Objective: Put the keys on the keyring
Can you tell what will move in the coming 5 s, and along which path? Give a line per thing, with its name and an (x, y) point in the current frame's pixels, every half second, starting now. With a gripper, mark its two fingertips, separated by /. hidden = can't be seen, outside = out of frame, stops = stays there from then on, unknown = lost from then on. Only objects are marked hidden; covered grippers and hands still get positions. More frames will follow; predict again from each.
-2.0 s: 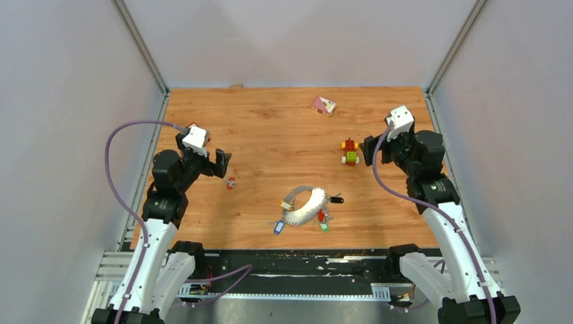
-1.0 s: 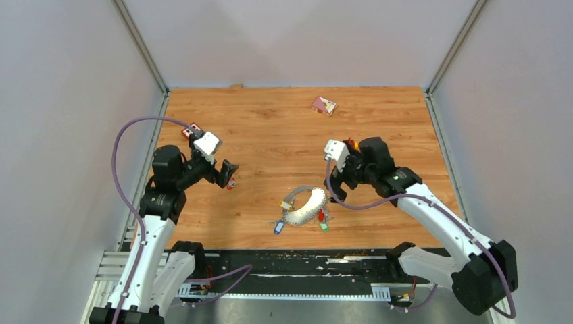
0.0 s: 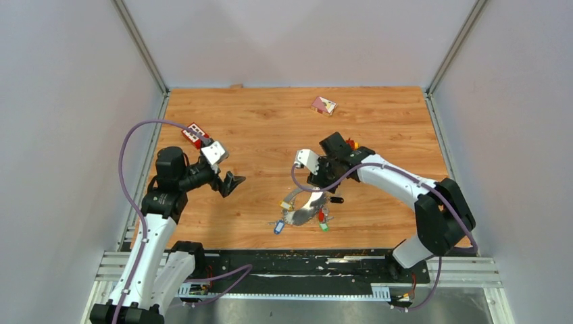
large metal keyring with tagged keys: (304, 206) (304, 206) (304, 206) (304, 206) (305, 195) (304, 186) stops
robot's left gripper: (229, 157)/(244, 177) (230, 158)/(245, 179) (231, 159)/(245, 179) (231, 159)/(245, 180) (236, 160)/(249, 180) (282, 148)/(286, 170) (301, 155)/(302, 166) (303, 166)/(303, 175) (305, 170)/(305, 172) (305, 170)/(305, 170) (301, 176)/(301, 176)
robot's right gripper: (322, 189)/(325, 177) (325, 190)/(327, 181) (324, 189)/(324, 183) (324, 186)/(324, 186) (323, 169)/(323, 169) (311, 165)/(311, 165) (307, 166)/(307, 165) (306, 170)/(307, 169) (306, 169)/(306, 169) (306, 171)/(307, 169) (309, 181)/(310, 171)

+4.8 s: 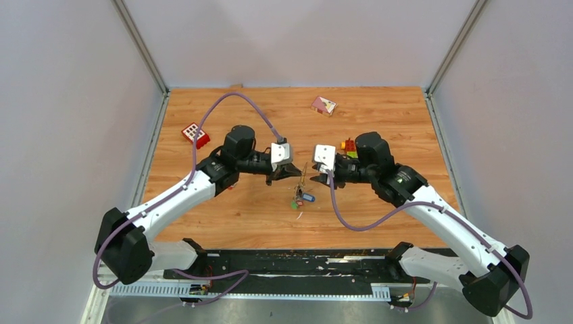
large metal keyring with tagged keys: (302, 184) (302, 189) (303, 189) (303, 189) (296, 204) (290, 212) (286, 216) (289, 212) (298, 196) stops
robot's left gripper: (302, 174)/(302, 174) (303, 177)/(303, 177) (303, 176)/(303, 176) (304, 176)/(304, 176) (298, 190)/(298, 190) (286, 206)/(286, 206) (281, 213)/(281, 213) (285, 206)/(285, 206) (297, 186)/(297, 186) (300, 183)/(300, 183) (299, 181)/(299, 182)
robot's right gripper: (310, 178)/(311, 169) (306, 182)/(306, 174) (304, 180)/(304, 176) (304, 178)/(304, 177) (313, 188)/(313, 176) (313, 195)/(313, 186) (312, 199)/(311, 190) (310, 203)/(308, 195) (304, 193)/(304, 186) (301, 184)/(301, 179) (301, 181)/(301, 180)

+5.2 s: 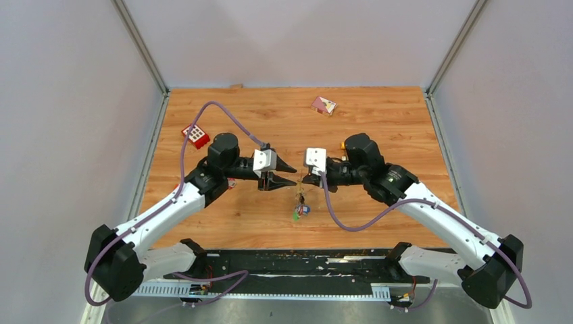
robot's right gripper: (302, 180)/(302, 180) (301, 178)/(301, 177) (301, 179)/(301, 178) (301, 179)/(301, 178) (302, 178)/(303, 167) (300, 180)/(300, 171) (298, 182)/(299, 179) stops

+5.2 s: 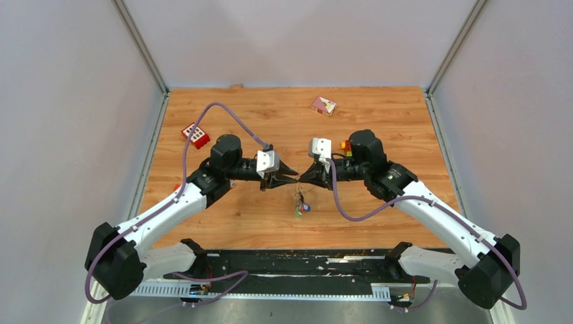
large metal keyring with tagged keys: (299, 193) (298, 192) (294, 191) (285, 173) (272, 149) (255, 131) (243, 116) (245, 117) (251, 123) (252, 125) (251, 131)
key with red tag: (231, 183) (231, 183) (231, 183) (231, 183) (231, 183) (231, 183) (231, 183) hidden hidden (239, 187) (275, 197)
robot's left gripper: (298, 175)/(298, 181) (299, 179)/(299, 179) (291, 180)/(291, 180) (284, 158)/(284, 158) (276, 143)/(276, 143) (248, 106)/(248, 106) (239, 93)/(239, 93) (242, 98)/(242, 98) (245, 103)/(245, 103) (247, 106)/(247, 106) (247, 111)/(247, 111)
robot's right gripper: (299, 179)/(299, 179) (299, 179)/(299, 178) (303, 179)/(304, 167) (301, 182)/(302, 172) (290, 178)/(291, 168) (264, 200)/(263, 191) (237, 192)/(236, 184) (231, 190)/(231, 183) (231, 186)/(231, 182) (241, 186)/(241, 185) (284, 192)/(284, 191)

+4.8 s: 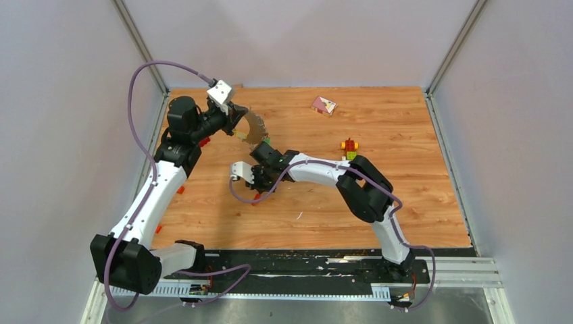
large metal keyring with tagged keys: (250, 127) (252, 135) (248, 139) (249, 142) (252, 144) (252, 145) (252, 146) (255, 150) (265, 162) (284, 181) (293, 191)
key with red tag: (258, 194) (295, 201) (295, 202) (295, 202) (295, 202) (296, 202) (296, 201) (299, 194) hidden (303, 188) (305, 189)
robot's left gripper: (247, 109)/(247, 109) (247, 115)/(247, 115) (246, 119)/(246, 119) (247, 125)/(247, 125) (247, 125)/(247, 125) (247, 127)/(247, 127) (248, 128)/(248, 128) (248, 128)/(248, 128) (260, 146)/(260, 146) (286, 172)/(286, 172) (295, 182)/(295, 182)
robot's right gripper: (261, 190)/(261, 189) (295, 193)/(295, 191) (296, 193)/(297, 185) (292, 194)/(298, 182) (292, 197)/(298, 189) (293, 198)/(296, 193) (295, 195)/(296, 194) (297, 192)/(297, 191) (298, 185)/(298, 185) (303, 181)/(303, 181) (304, 185)/(304, 185)

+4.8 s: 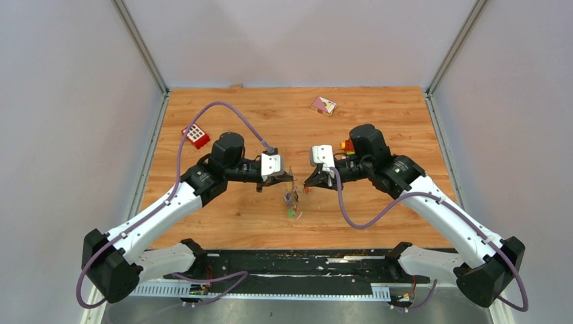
key with red tag: (306, 189) (304, 188) (304, 185) (309, 177) (308, 182) (305, 184) (301, 185) stops
robot's right gripper: (304, 184)/(304, 184) (303, 183)/(303, 183) (302, 180)/(302, 179) (306, 173)/(306, 172) (306, 177)/(306, 177) (304, 180)/(304, 180) (300, 180)/(300, 179) stops

